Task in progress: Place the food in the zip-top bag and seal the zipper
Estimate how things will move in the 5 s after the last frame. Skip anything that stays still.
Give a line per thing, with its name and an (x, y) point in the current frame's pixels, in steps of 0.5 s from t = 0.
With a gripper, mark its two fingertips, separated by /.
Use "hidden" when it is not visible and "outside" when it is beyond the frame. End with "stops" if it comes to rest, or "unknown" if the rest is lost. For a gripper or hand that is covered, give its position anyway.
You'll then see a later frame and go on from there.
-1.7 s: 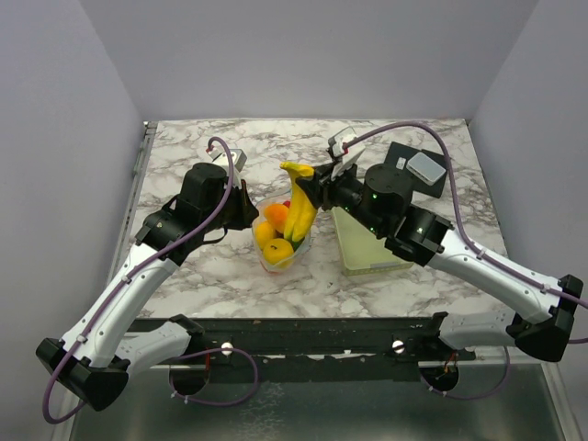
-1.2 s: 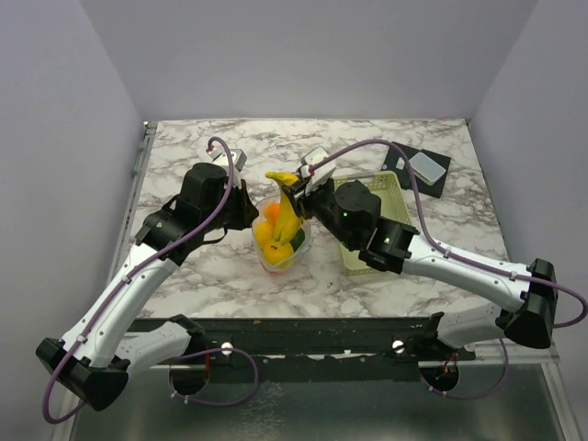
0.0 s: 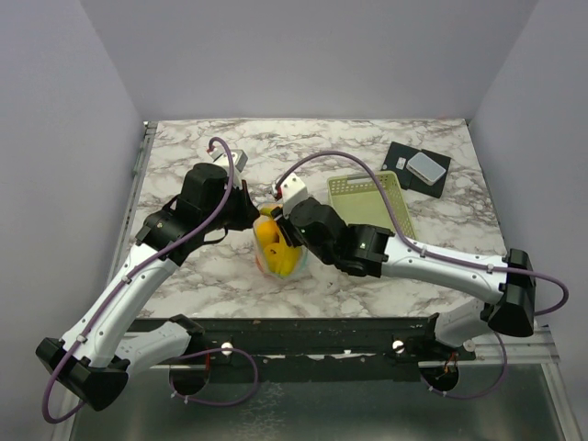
yellow banana bunch: (283, 246) (282, 247) (280, 248) (277, 244) (277, 244) (277, 244) (278, 247) (278, 253) (286, 260) (281, 264) (278, 260)
clear zip-top bag with blue zipper: (280, 243) (277, 244) (275, 245) (272, 244) (272, 243) (272, 243) (274, 244) (278, 245) (291, 250) (291, 255) (284, 256)
orange-yellow mango: (273, 227) (272, 228) (271, 230) (274, 223) (275, 221) (275, 221) (275, 222) (275, 222) (289, 227) (297, 231) (301, 232)
round yellow fruit: (276, 255) (272, 256) (267, 256) (262, 255) (262, 256) (261, 256) (265, 261) (273, 265) (298, 275) (291, 277) (282, 275)
orange-red peach: (265, 260) (260, 258) (254, 255) (250, 251) (250, 251) (249, 251) (252, 258) hidden hidden hidden hidden
robot's left gripper: (258, 212)/(258, 212) (259, 214)/(259, 214) (259, 214)/(259, 214) (259, 214)/(259, 214) (260, 213)/(260, 213) (260, 213)/(260, 213) (262, 220)/(262, 220) (268, 233)/(268, 233) (277, 243)/(277, 243) (281, 234)/(281, 234) (288, 233)/(288, 233)
robot's right gripper: (279, 220)/(288, 214) (282, 225)/(290, 219) (277, 227)/(303, 211) (288, 222)/(307, 213) (293, 246)/(308, 240) (296, 251)/(298, 251) (292, 240)/(292, 240) (287, 232)/(287, 232) (284, 236)/(284, 236) (287, 239)/(287, 239) (291, 242)/(291, 242)

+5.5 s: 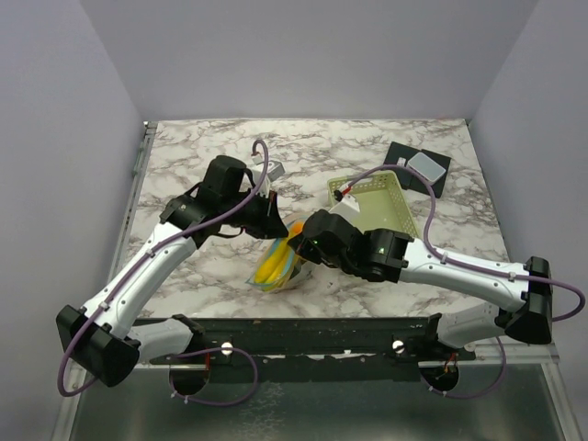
yellow banana bunch: (277, 260) (283, 243) (291, 246) (282, 223) (283, 241) (281, 248) (280, 255) (279, 259) (279, 260) (279, 268) (278, 277)
clear zip-top bag with blue zipper: (284, 256) (290, 237) (295, 244) (286, 217) (287, 236) (283, 243) (278, 251) (277, 255) (279, 255) (278, 264) (277, 273)
orange-yellow mango: (301, 232) (304, 221) (307, 228) (293, 199) (292, 220) (290, 228) (288, 235) (288, 239) (288, 238) (288, 246) (288, 254)
red apple: hidden hidden (307, 221) (298, 194) (296, 216) (295, 223) (293, 230) (292, 233) (293, 233) hidden hidden
yellow lemon: hidden hidden hidden (264, 215) hidden hidden (261, 249) (261, 249) (261, 250) (263, 255) (264, 260)
round yellow fruit: (281, 275) hidden (296, 265) (273, 235) hidden hidden (266, 274) (266, 274) (266, 274) (265, 279) (264, 284)
dark green vegetable: (298, 265) (304, 246) (310, 251) (302, 220) hidden hidden hidden hidden hidden hidden hidden
orange-red peach: hidden hidden (281, 268) (264, 238) (270, 261) (263, 264) (257, 267) (254, 268) stops
robot's left gripper: (289, 233)/(289, 233) (267, 211)/(267, 211) (271, 228)/(271, 228) (271, 202)/(271, 202) (273, 206)/(273, 206) (273, 211)/(273, 211) (277, 228)/(277, 228) (277, 228)/(277, 228) (276, 229)/(276, 229) (276, 238)/(276, 238) (280, 246)/(280, 246)
robot's right gripper: (291, 242)/(291, 242) (317, 227)/(317, 227) (322, 238)/(322, 238) (309, 209)/(309, 209) (300, 216)/(300, 216) (291, 235)/(291, 235) (293, 246)/(296, 246) (301, 236)/(313, 237) (317, 222)/(332, 215) (319, 249)/(327, 230) (315, 273)/(316, 252)

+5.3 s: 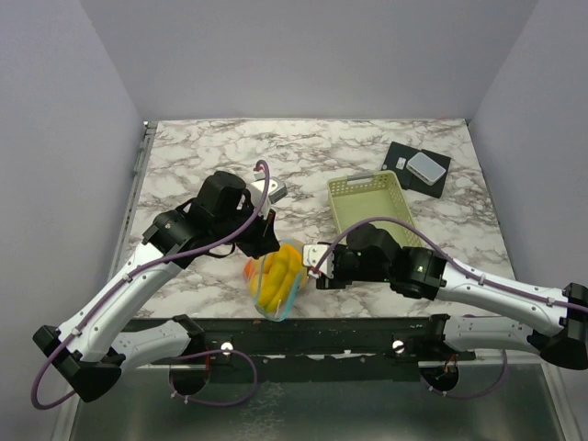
yellow banana bunch: (277, 282) (277, 282) (285, 281) (286, 289) (282, 294) (275, 295) (270, 294) (269, 291) (263, 286) stops
clear zip-top bag with blue zipper: (276, 278) (276, 278) (294, 280) (296, 289) (294, 293) (290, 294) (286, 292) (286, 287) (278, 282) stops
orange-yellow mango: (288, 259) (290, 259) (315, 274) (319, 282) (318, 288) (313, 289) (309, 286) (308, 281) (300, 276) (301, 272) (299, 268)
red apple: hidden hidden (339, 277) (345, 284) (345, 289) (340, 292) (337, 290) (336, 282) (328, 275) (329, 268) (325, 264)
round yellow fruit: (264, 287) (264, 287) (287, 302) (290, 311) (286, 315) (279, 315) (275, 313) (275, 309) (270, 305) stops
dark green vegetable: hidden hidden (312, 298) (316, 306) (316, 311) (313, 314) (311, 311) (312, 305) (306, 298) (308, 293) (304, 291)
robot's left gripper: (280, 247)/(280, 247) (281, 247)/(281, 247) (278, 240)/(281, 243) (270, 220)/(286, 243) (298, 232)/(305, 260) (306, 251)/(305, 279) (303, 259)/(301, 284) (297, 251)/(300, 274) (293, 242)/(298, 265) (290, 243)/(295, 264) (286, 242)/(290, 255)
robot's right gripper: (313, 276)/(314, 258) (312, 262)/(312, 261) (311, 253)/(311, 253) (316, 266)/(316, 265) (312, 272)/(312, 272) (306, 272)/(306, 271) (302, 267)/(302, 267) (300, 263)/(300, 262) (294, 257)/(294, 257) (292, 253)/(292, 253) (293, 248)/(294, 248)

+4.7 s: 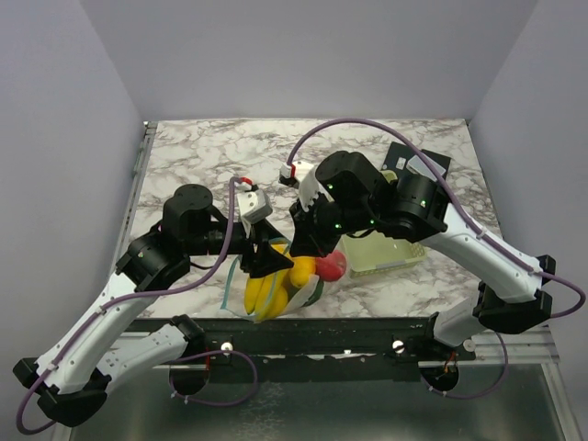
clear zip-top bag with blue zipper: (280, 280) (277, 280) (280, 280) (279, 279) (277, 281) (277, 283) (277, 286) (278, 288) (280, 289) (287, 290) (288, 293)
orange-yellow mango: (301, 270) (297, 267) (299, 267) (301, 268) (301, 270) (301, 273) (302, 277) (302, 280) (303, 282) (308, 285) (309, 288)
red apple: (330, 266) (322, 264) (327, 263) (329, 266) (328, 271) (329, 276) (330, 280) (331, 284) (333, 287) (341, 291) (339, 297)
dark green vegetable: (309, 291) (301, 290) (307, 289) (307, 292) (305, 294) (303, 298) (303, 302) (303, 305) (305, 309) (310, 310) (308, 314)
robot's left gripper: (289, 242)/(294, 263) (286, 245)/(289, 252) (287, 244)/(292, 263) (290, 252)/(290, 253) (290, 255)/(290, 255) (292, 258)/(292, 258) (293, 260)/(293, 260) (292, 264)/(292, 264) (291, 267)/(291, 268) (289, 250)/(292, 272) (291, 243)/(293, 266)
robot's right gripper: (292, 250)/(293, 250) (294, 248)/(294, 247) (290, 247)/(291, 247) (290, 245)/(290, 245) (294, 247)/(298, 242) (305, 267)/(308, 247) (296, 264)/(298, 244) (292, 257)/(293, 251) (290, 258)/(290, 258) (293, 264)/(293, 264) (291, 265)/(291, 265)

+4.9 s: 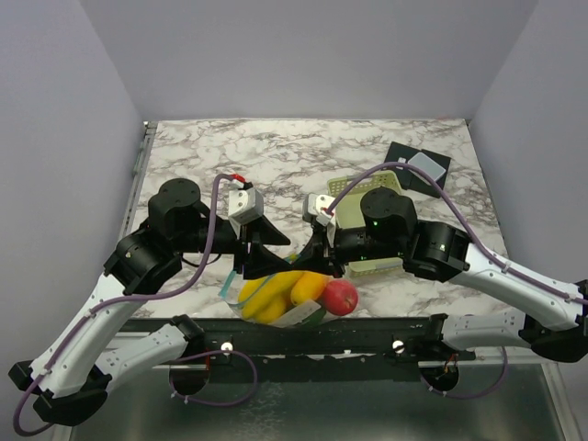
yellow banana bunch: (267, 289) (267, 289) (268, 289) (268, 288) (269, 285) (275, 282) (283, 274) (294, 269) (296, 264) (285, 273) (278, 283)
clear zip-top bag with blue zipper: (288, 293) (288, 293) (288, 293) (288, 293) (289, 291) (296, 286) (304, 275) (309, 264) (306, 258) (297, 271) (292, 286)
orange-yellow mango: (309, 288) (309, 288) (309, 289) (310, 288) (311, 286) (317, 281) (325, 267) (331, 249) (326, 241) (320, 262) (316, 282)
red apple: (339, 297) (339, 299) (339, 299) (340, 300) (341, 296) (349, 290) (357, 270) (358, 248) (345, 239) (338, 262) (333, 290)
round yellow fruit: (270, 308) (270, 307) (269, 307) (270, 307) (271, 304) (278, 301) (290, 295) (303, 290) (303, 284) (284, 293) (272, 304)
dark green vegetable: (308, 314) (308, 315) (308, 314) (308, 314) (309, 311) (316, 306) (328, 292) (336, 276) (327, 268) (309, 284) (299, 304)
robot's left gripper: (291, 243)/(293, 266) (296, 247)/(297, 265) (297, 253)/(297, 263) (297, 259)/(297, 260) (297, 259)/(297, 259) (298, 256)/(298, 256) (299, 256)/(299, 256) (299, 253)/(299, 253) (299, 248)/(299, 249) (295, 266)/(295, 267) (294, 268)/(294, 269)
robot's right gripper: (291, 265)/(291, 265) (290, 267)/(290, 267) (290, 266)/(290, 266) (291, 267)/(291, 267) (292, 264)/(292, 264) (301, 254)/(301, 254) (315, 238)/(315, 238) (325, 214)/(325, 214) (335, 192)/(335, 192) (359, 165)/(362, 163) (331, 213)/(349, 185)

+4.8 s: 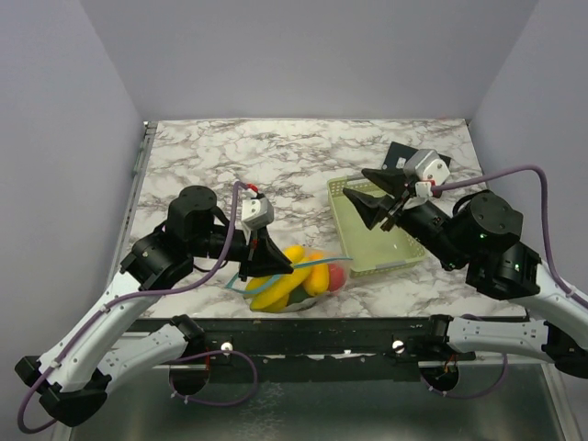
yellow banana bunch: (278, 278) (277, 291) (276, 281) (275, 281) (275, 286) (283, 272) (291, 257) (303, 241) (312, 231) (322, 221) (321, 219)
clear zip-top bag with blue zipper: (291, 279) (294, 297) (288, 284) (288, 284) (291, 293) (296, 278) (302, 260) (310, 245) (316, 238) (328, 228) (330, 227)
orange-yellow mango: (316, 275) (315, 294) (313, 284) (313, 284) (315, 287) (320, 270) (324, 250) (331, 235) (337, 229) (347, 226) (350, 227)
red apple: (334, 277) (333, 311) (329, 291) (329, 290) (333, 299) (338, 280) hidden hidden hidden hidden (365, 244)
round yellow fruit: (273, 299) (271, 313) (272, 302) (271, 302) (273, 308) (283, 295) (292, 280) (302, 264) (310, 255) (322, 243) (317, 240)
dark green vegetable: (299, 294) (300, 319) (298, 300) (298, 300) (301, 310) (310, 292) (316, 271) hidden hidden (358, 244) (346, 247)
orange-red peach: hidden (267, 327) hidden hidden hidden hidden hidden (292, 265) (295, 265) hidden hidden
robot's left gripper: (294, 268)/(294, 268) (294, 269)/(294, 269) (294, 269)/(294, 269) (294, 268)/(294, 269) (293, 270)/(293, 270) (295, 256)/(295, 256) (294, 246)/(294, 246) (293, 245)/(293, 245) (287, 252)/(287, 253) (280, 243)/(282, 247) (262, 221)/(277, 236)
robot's right gripper: (344, 187)/(360, 170) (315, 241)/(326, 211) (302, 272)/(307, 241) (300, 279)/(304, 254) (300, 267)/(300, 267) (307, 244)/(307, 244) (315, 224)/(315, 224) (327, 210)/(327, 210) (345, 199)/(345, 199) (351, 200)/(351, 200) (355, 198)/(355, 198)

